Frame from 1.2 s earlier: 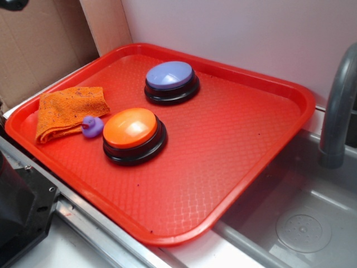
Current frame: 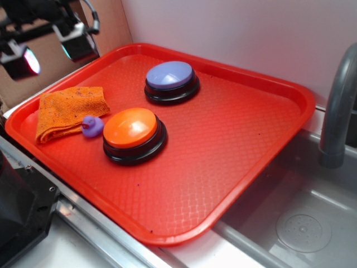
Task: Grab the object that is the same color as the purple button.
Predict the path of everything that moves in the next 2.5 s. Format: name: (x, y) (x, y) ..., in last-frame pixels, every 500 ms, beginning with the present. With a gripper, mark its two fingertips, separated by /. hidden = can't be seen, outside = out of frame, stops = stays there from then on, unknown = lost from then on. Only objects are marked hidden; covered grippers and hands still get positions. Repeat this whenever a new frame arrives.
purple rubber duck: (93, 127) (93, 127) (93, 127) (91, 126) (86, 111) (87, 53)
robot's right gripper: (39, 77)/(84, 61) (61, 121)/(97, 97) (76, 139)/(110, 116) (84, 137)/(105, 123) (79, 124)/(100, 112) (81, 61)/(105, 53)

